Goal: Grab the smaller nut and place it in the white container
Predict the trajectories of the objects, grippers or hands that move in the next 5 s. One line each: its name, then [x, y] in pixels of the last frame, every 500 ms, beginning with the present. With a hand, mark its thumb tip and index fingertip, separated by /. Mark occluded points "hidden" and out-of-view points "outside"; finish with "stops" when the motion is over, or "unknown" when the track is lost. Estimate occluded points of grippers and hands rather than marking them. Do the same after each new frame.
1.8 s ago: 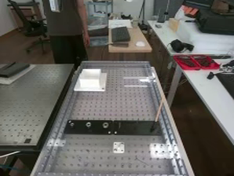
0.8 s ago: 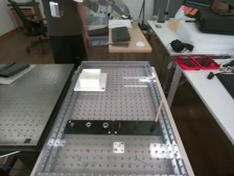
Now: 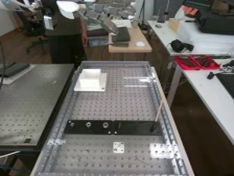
five-fingered robot hand: [116, 33]/[133, 16] [99, 49]/[117, 32] [76, 74]/[94, 62] [65, 101]/[82, 88] [61, 121]/[78, 111] [65, 129]/[81, 119] [69, 137]/[84, 128] [71, 143]/[87, 134] [74, 147]/[88, 137] [76, 150]/[90, 140] [76, 149]/[91, 139]
human hand (black glove) on the left: outside outside outside [42, 14]/[47, 11] [43, 22]/[47, 19] [44, 27]/[48, 24] [44, 31]/[49, 28] [45, 35]/[50, 31] [46, 37]/[51, 33] stops
human hand (bare) on the right: [84, 45]/[86, 46] [79, 47]/[82, 49] outside [64, 45]/[70, 47] [62, 46]/[67, 46] stops

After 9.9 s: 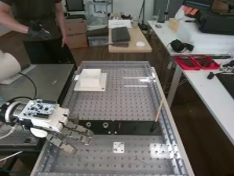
five-fingered robot hand: [75, 153]/[89, 142] [76, 152]/[90, 142] [77, 152]/[90, 142] [77, 151]/[91, 141] [78, 150]/[91, 141] [78, 151]/[91, 141] [78, 150]/[91, 140] [79, 141]/[94, 132] [90, 113]/[101, 102] [99, 92]/[106, 82] [106, 74]/[111, 67]
human hand (black glove) on the left: [46, 39]/[52, 36] [47, 39]/[52, 37] [47, 39]/[53, 37] [48, 39]/[53, 37] [48, 39]/[53, 37] [48, 39]/[53, 37] [48, 39]/[53, 36] [48, 33]/[52, 29] [51, 26]/[58, 22] [58, 22]/[65, 19] [64, 19]/[72, 17]

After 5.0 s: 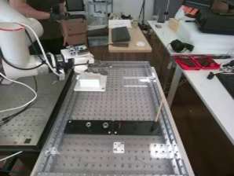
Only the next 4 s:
five-fingered robot hand: [106, 74]/[111, 67] [108, 73]/[112, 66] [109, 75]/[113, 67] [111, 67]/[122, 56] [113, 63]/[128, 49] [114, 64]/[130, 49] [114, 62]/[131, 47] [117, 62]/[133, 47] [119, 63]/[136, 49]
human hand (black glove) on the left: [64, 19]/[72, 17] [67, 19]/[74, 16] [63, 15]/[70, 13] outside outside outside outside outside outside
human hand (bare) on the right: [64, 45]/[68, 45] [66, 45]/[70, 45] [73, 46]/[77, 45] [99, 39]/[104, 37] [114, 35]/[120, 33] [115, 35]/[121, 33] outside outside outside

